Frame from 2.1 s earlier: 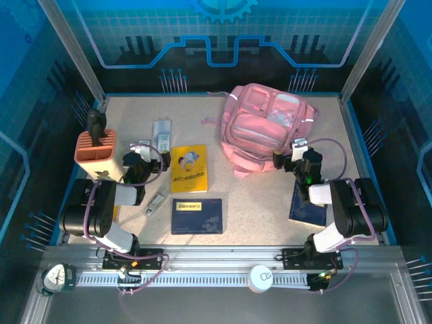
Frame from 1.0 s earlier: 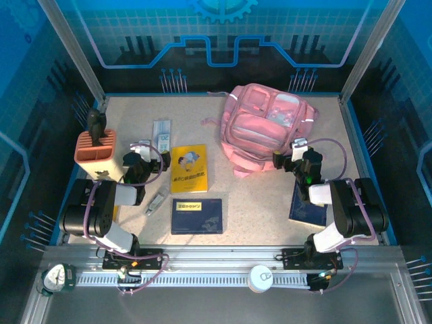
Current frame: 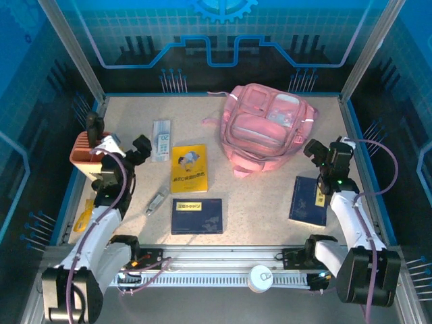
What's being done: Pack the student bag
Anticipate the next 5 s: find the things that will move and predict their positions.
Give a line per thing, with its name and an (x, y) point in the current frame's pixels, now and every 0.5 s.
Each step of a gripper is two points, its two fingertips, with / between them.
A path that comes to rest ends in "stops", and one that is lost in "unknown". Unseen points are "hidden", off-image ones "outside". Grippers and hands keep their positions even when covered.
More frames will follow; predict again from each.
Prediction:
pink backpack: (265, 128) (265, 128) (265, 128) (264, 128) (259, 129) (255, 131) (255, 130) (255, 130) (259, 130) (272, 129) (267, 130)
robot's left gripper: (122, 148)/(141, 136) (135, 158)/(151, 145) (172, 159)/(191, 154) (195, 161)/(216, 160) (193, 160)/(214, 158) (201, 162)/(222, 162) (227, 164)/(248, 166) (233, 171)/(254, 173) (235, 166)/(255, 168) (223, 141)/(243, 141) (237, 155)/(253, 161)
robot's right gripper: (314, 144)/(334, 158) (293, 150)/(312, 163) (275, 152)/(293, 163) (261, 148)/(273, 155) (228, 156)/(242, 162) (275, 137)/(292, 150) (288, 145)/(299, 156) (289, 143)/(292, 146) (294, 146)/(295, 146) (288, 152)/(288, 152) (283, 155)/(284, 155)

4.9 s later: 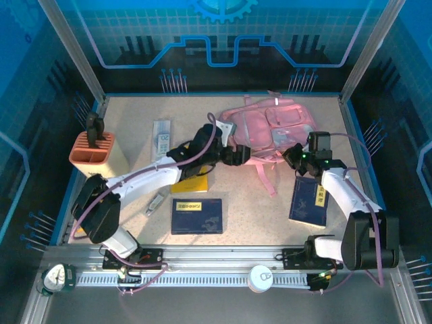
robot's left gripper: (231, 147)/(248, 151) (255, 178)/(267, 186) (265, 168)/(276, 175) (268, 167)/(270, 168) (264, 166)/(265, 166) (254, 166)/(255, 166) (255, 170)/(256, 170) (260, 171)/(260, 171) (261, 172)/(261, 173) (263, 174)/(263, 174) (246, 171)/(247, 171)
robot's right gripper: (284, 155)/(284, 156) (282, 155)/(282, 156) (281, 157)/(281, 157) (281, 158)/(281, 159) (281, 158)/(281, 158) (288, 157)/(288, 157) (295, 146)/(295, 146) (294, 144)/(301, 155) (271, 160)/(276, 174) (271, 163)/(271, 164) (283, 157)/(284, 158)

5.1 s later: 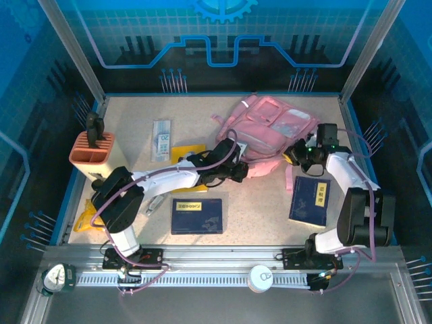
robot's left gripper: (245, 170)/(245, 170) (252, 171)/(253, 171) (255, 174)/(255, 174) (256, 175)/(257, 175) (245, 170)/(246, 171) (249, 171)/(249, 172) (259, 175)/(259, 175) (259, 174)/(260, 174) (259, 176)/(260, 176) (256, 174)/(256, 175) (233, 160)/(233, 160)
robot's right gripper: (284, 155)/(285, 155) (284, 145)/(292, 155) (270, 166)/(278, 180) (269, 167)/(271, 172) (284, 162)/(284, 163) (291, 149)/(296, 156) (290, 154)/(302, 166) (265, 161)/(277, 173) (267, 167)/(273, 174) (272, 168)/(273, 169) (279, 165)/(280, 165)

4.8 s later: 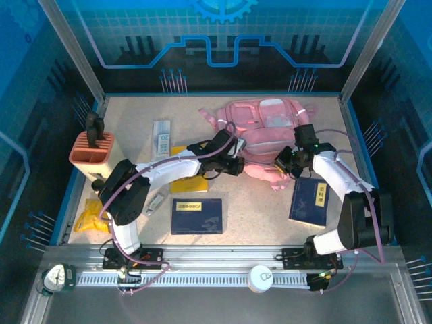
robot's left gripper: (241, 167)/(241, 167) (223, 146)/(224, 146) (220, 135)/(220, 135) (211, 130)/(217, 130) (199, 145)/(207, 144) (187, 175)/(197, 172) (171, 177)/(180, 173) (173, 180)/(181, 176) stops
robot's right gripper: (277, 166)/(278, 166) (280, 163)/(280, 164) (271, 163)/(272, 164) (254, 163)/(261, 168) (255, 163)/(270, 168) (236, 187)/(251, 188) (205, 184)/(216, 185) (200, 177)/(211, 178) (198, 179)/(209, 180) (196, 177)/(207, 178) (196, 174)/(204, 176)

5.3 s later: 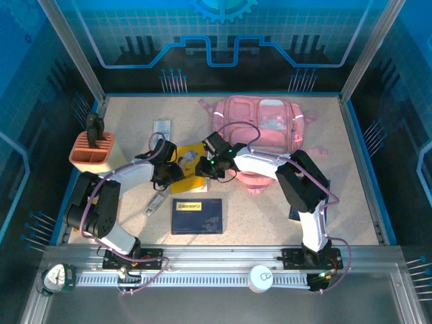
yellow book: (188, 168) (188, 167) (200, 164) (199, 162) (200, 164) (200, 160) (201, 157) (204, 147) (210, 132) (220, 129) (232, 130)
robot's left gripper: (173, 181)/(180, 178) (173, 180)/(182, 176) (170, 175)/(182, 166) (175, 177)/(188, 162) (183, 175)/(190, 159) (185, 164)/(187, 154) (185, 159)/(186, 156) (187, 146)/(187, 145) (191, 125)/(192, 123) (192, 131)/(192, 129) (194, 138)/(196, 136)
robot's right gripper: (198, 175)/(202, 176) (199, 174)/(200, 174) (204, 164)/(204, 164) (206, 158)/(206, 158) (207, 161)/(207, 161) (212, 159)/(212, 159) (214, 160)/(214, 160) (215, 159)/(223, 165) (213, 145)/(221, 158) (221, 140)/(224, 148) (227, 149)/(228, 150)

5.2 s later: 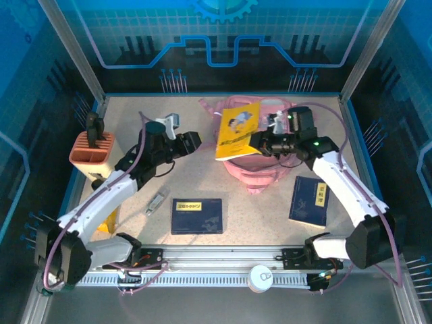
pink backpack: (259, 139) (259, 139) (259, 139) (259, 139) (244, 140) (237, 139) (235, 139) stops
yellow book: (238, 131) (294, 134) (306, 144) (306, 147) (302, 146) (292, 149) (261, 157) (242, 144) (232, 137) stops
robot's left gripper: (193, 140)/(201, 137) (223, 139)/(236, 146) (243, 148)/(254, 161) (251, 149)/(257, 156) (244, 152)/(244, 152) (237, 135)/(237, 135) (233, 121)/(233, 122) (232, 119)/(233, 119) stops
robot's right gripper: (246, 143)/(247, 144) (295, 147)/(296, 149) (306, 157)/(308, 158) (306, 159)/(307, 160) (303, 157)/(304, 159) (298, 160)/(299, 161) (268, 166)/(269, 167) (247, 156)/(249, 157) (238, 149)/(243, 152) (245, 160)/(251, 162) (242, 166)/(242, 166)

